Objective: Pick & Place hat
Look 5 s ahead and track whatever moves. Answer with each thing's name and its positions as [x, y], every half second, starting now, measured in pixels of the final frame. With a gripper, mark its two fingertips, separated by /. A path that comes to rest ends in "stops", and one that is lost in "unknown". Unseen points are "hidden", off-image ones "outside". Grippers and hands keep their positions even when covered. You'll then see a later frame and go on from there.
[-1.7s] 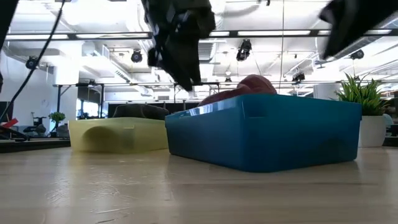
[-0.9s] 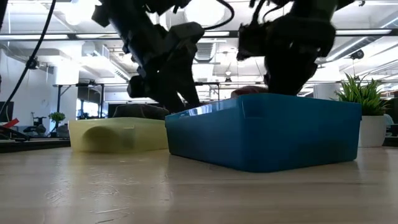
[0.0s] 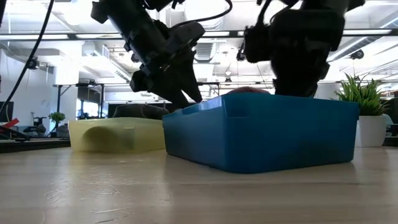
maroon cap: [246, 116] [246, 116] [246, 116] [246, 116] [246, 116] [246, 117] [238, 116] [233, 119] stops
robot's left gripper: [188, 108]/[199, 101] [200, 89]/[211, 79] [215, 82]/[224, 73] [223, 85]/[227, 74] [239, 96]/[242, 83] [233, 119]/[235, 107] [228, 110]/[228, 107] [210, 100]/[211, 98] [212, 87]/[213, 83] [212, 62]/[212, 57] [206, 99]/[207, 92]
robot's right gripper: [280, 132]/[280, 135] [295, 82]/[292, 87] [293, 81]/[290, 87] [283, 122]/[283, 124] [283, 126]/[282, 127] [282, 127]/[282, 128] [283, 131]/[283, 132] [286, 134]/[285, 133] [286, 131]/[284, 131] [279, 100]/[274, 102] [282, 99]/[279, 98]

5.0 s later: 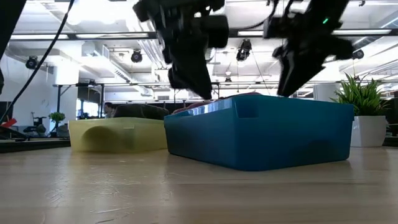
blue plastic bin: [259, 131] [259, 131] [259, 131] [259, 131] [259, 131] [260, 131] [265, 132] [270, 132] [272, 132] [251, 133] [231, 133]
maroon cap: [235, 119] [235, 121] [235, 121] [234, 119] [235, 120] [237, 122] [243, 122] [250, 122] [252, 122] [246, 123] [240, 124]
robot's left gripper: [206, 96]/[207, 89] [207, 104]/[209, 100] [209, 99]/[212, 95] [183, 80]/[186, 76] [156, 113]/[161, 109] [163, 129]/[168, 125] [177, 130]/[182, 127] [184, 124]/[189, 120] [182, 126]/[187, 122] [192, 121]/[197, 117] [177, 91]/[181, 88]
robot's right gripper: [285, 97]/[281, 96] [256, 114]/[254, 113] [245, 138]/[242, 136] [249, 97]/[246, 96] [257, 104]/[254, 103] [258, 142]/[254, 140] [253, 118]/[249, 117] [276, 128]/[267, 126] [288, 98]/[274, 97] [355, 112]/[332, 117] [300, 121]/[295, 121]

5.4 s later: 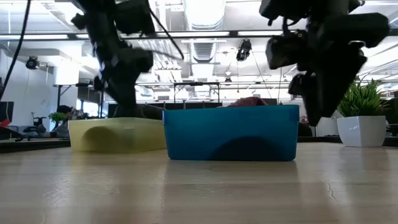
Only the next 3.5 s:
blue plastic bin: [231, 133] [216, 134] [228, 134] stops
maroon cap: [240, 124] [229, 124] stops
robot's left gripper: [131, 112]/[134, 110] [148, 132]/[151, 128] [164, 126]/[168, 121] [164, 95]/[167, 89] [94, 84]/[97, 81] [118, 46]/[119, 38] [120, 28]/[119, 19] outside
robot's right gripper: [328, 116]/[315, 125] [279, 122]/[280, 124] [273, 130]/[275, 129] [275, 119]/[277, 120] [310, 103]/[311, 109] [322, 14]/[311, 40] outside outside

